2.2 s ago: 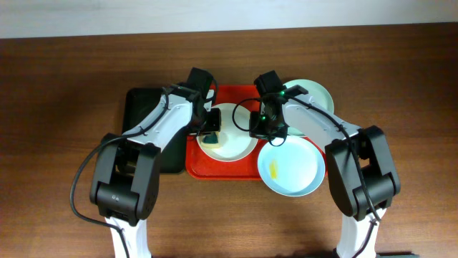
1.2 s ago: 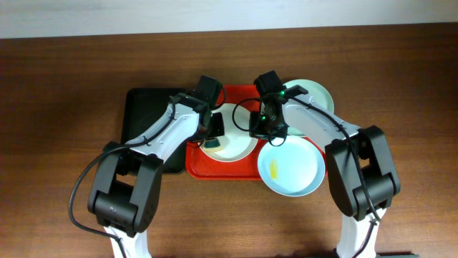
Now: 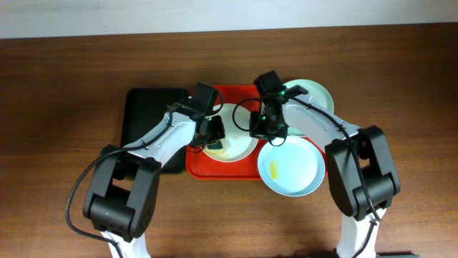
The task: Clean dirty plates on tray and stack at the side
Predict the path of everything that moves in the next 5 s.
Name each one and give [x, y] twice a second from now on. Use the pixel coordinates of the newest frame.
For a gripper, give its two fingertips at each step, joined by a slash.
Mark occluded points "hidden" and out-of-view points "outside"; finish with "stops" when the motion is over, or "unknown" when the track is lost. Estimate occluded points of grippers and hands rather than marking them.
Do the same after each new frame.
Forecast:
yellow-green sponge: [215, 144] [220, 142] [219, 138] [216, 137] [227, 139] [203, 138] [151, 128] [150, 131] stops
white plate: [229, 133] [230, 133] [230, 133] [229, 133] [230, 132] [229, 132] [228, 132] [227, 133] [226, 133] [210, 113] [193, 93]
robot's left gripper: [216, 137]/[216, 137] [233, 138]/[233, 138] [221, 128]/[221, 128] [215, 129]/[215, 129] [231, 130]/[231, 130] [207, 112]/[207, 112] [149, 118]/[149, 118] [149, 126]/[149, 126] stops
robot's right gripper: [257, 136]/[258, 136] [258, 136]/[258, 136] [258, 136]/[258, 136] [257, 136]/[258, 136] [258, 136]/[259, 136] [256, 137]/[261, 138] [254, 137]/[262, 138] [254, 137]/[262, 138] [257, 134]/[257, 134] [251, 116]/[251, 116] [229, 94]/[229, 94]

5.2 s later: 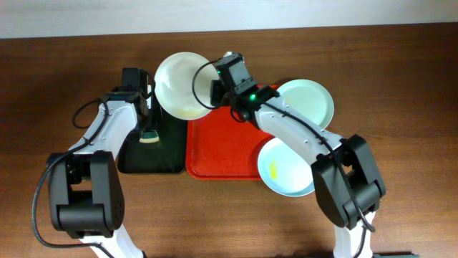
white plate: [187, 85] [173, 69] [160, 53] [168, 42] [169, 46] [174, 71] [193, 93] [253, 87] [344, 98] [380, 123] [367, 129]
robot's right gripper: [219, 88]/[219, 88] [209, 68]/[209, 68] [191, 48]/[191, 47] [193, 42]/[193, 42] [194, 45]/[194, 44] [200, 72]/[200, 72] [216, 90]/[216, 90] [291, 77]/[292, 77] [384, 112]/[384, 112] [408, 145]/[409, 145] [391, 144]/[392, 145]

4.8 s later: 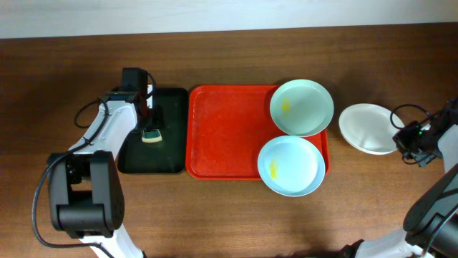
white plate: [371, 129] [360, 129] stops
light blue plate: [291, 166] [291, 166] [291, 166] [291, 166] [291, 166] [291, 166] [291, 166] [291, 166] [291, 166] [289, 168] [276, 163]
robot's right gripper: [397, 147]/[398, 147] [391, 144]/[392, 145] [369, 135]/[381, 145] [340, 165]/[353, 174] [320, 173]/[333, 179] [317, 174]/[324, 177] [312, 169]/[331, 176] [316, 175]/[325, 178] [318, 179]/[323, 181] [319, 181]/[321, 182] [317, 181]/[317, 181]

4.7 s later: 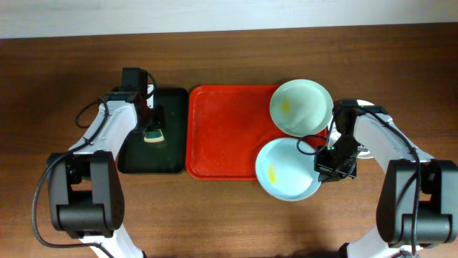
light blue plate: [288, 169] [268, 159] [247, 150] [237, 136] [240, 133] stops
robot's right gripper: [320, 181]/[320, 181] [310, 178]/[310, 178] [274, 160]/[275, 160] [262, 151]/[263, 152] [265, 146]/[271, 150] [269, 125]/[288, 129] [266, 142]/[275, 144] [273, 140]/[277, 141] [270, 138]/[277, 140] [270, 138]/[275, 140] [269, 138]/[270, 138]

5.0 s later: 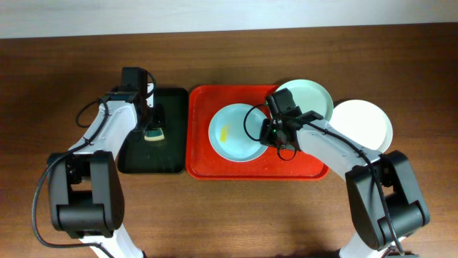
yellow-green sponge: [154, 132] [155, 132] [156, 132] [159, 133] [150, 100] [150, 97] [151, 99] [175, 107] [199, 116] stops
light blue plate: [240, 133] [239, 133] [238, 133] [238, 133] [238, 133] [238, 133] [238, 133] [232, 137] [227, 140] [227, 140] [227, 136]
robot's left gripper: [154, 123]/[154, 123] [154, 123]/[154, 123] [155, 123]/[155, 123] [160, 127]/[160, 127] [149, 89]/[149, 89] [150, 88]/[150, 88] [152, 91]/[152, 91] [165, 95]/[165, 95] [202, 108]/[202, 108] stops
robot's right gripper: [269, 138]/[270, 138] [269, 140]/[270, 140] [267, 140]/[268, 140] [267, 140]/[267, 140] [267, 139]/[267, 139] [267, 139]/[267, 139] [267, 139]/[267, 139] [260, 143]/[261, 143] [256, 138]/[263, 140] [255, 136]/[262, 138] [257, 140]/[257, 140]

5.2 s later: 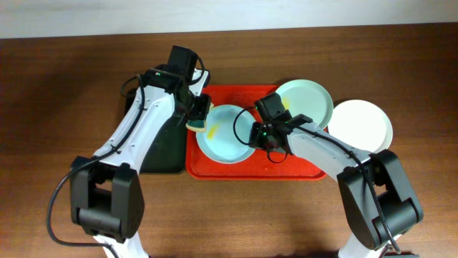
yellow-green sponge: [198, 120] [209, 122] [216, 124] [214, 131] [219, 132] [228, 131] [224, 134] [229, 139] [238, 143] [226, 127] [220, 134]
robot's left gripper: [201, 112]/[201, 112] [212, 114]/[212, 114] [219, 116]/[219, 116] [218, 124]/[218, 124] [222, 127]/[222, 127] [238, 127]/[238, 127] [225, 121]/[225, 121] [219, 133]/[219, 133] [239, 137]/[239, 137] [227, 119]/[227, 119] [220, 128]/[220, 128]
robot's right gripper: [258, 142]/[258, 142] [264, 145]/[264, 145] stops

